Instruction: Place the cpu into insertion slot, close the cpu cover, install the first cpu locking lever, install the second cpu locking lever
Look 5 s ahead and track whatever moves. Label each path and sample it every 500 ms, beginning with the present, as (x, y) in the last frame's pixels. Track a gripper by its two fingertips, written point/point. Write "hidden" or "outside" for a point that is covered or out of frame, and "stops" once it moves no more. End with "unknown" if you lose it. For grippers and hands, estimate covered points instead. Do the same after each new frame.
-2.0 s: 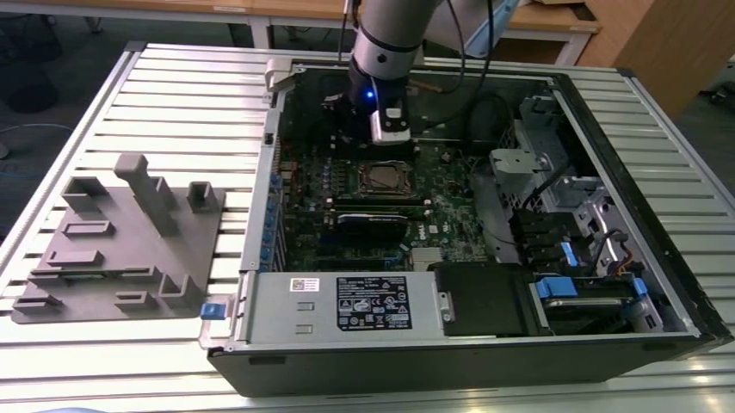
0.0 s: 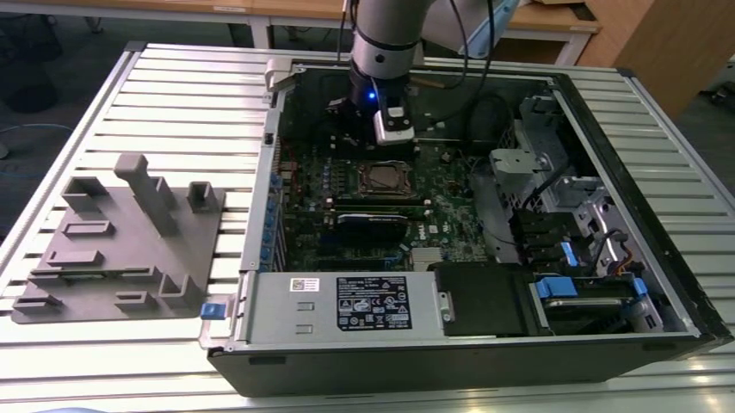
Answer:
gripper: (363, 159)/(362, 159) (369, 160)/(369, 160) (371, 160)/(371, 160) (372, 162)/(371, 161) (372, 164)/(372, 164) stops

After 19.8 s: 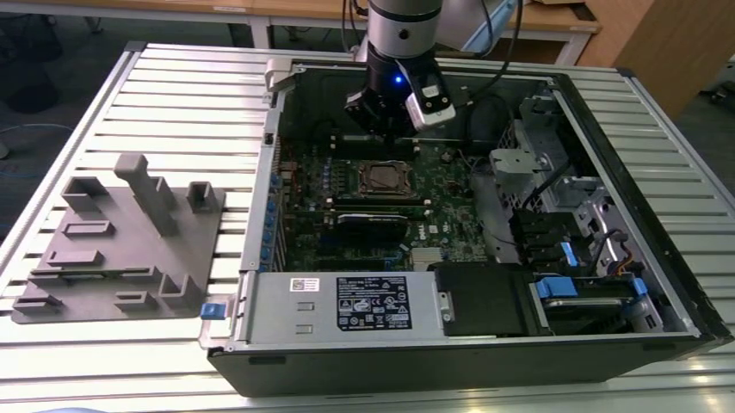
gripper: (388, 156)/(388, 156) (388, 156)/(388, 156) (388, 157)/(388, 157) (389, 159)/(388, 159) (389, 164)/(389, 164) (389, 169)/(389, 169) (390, 174)/(390, 173) (389, 176)/(389, 176) (388, 180)/(387, 180) stops

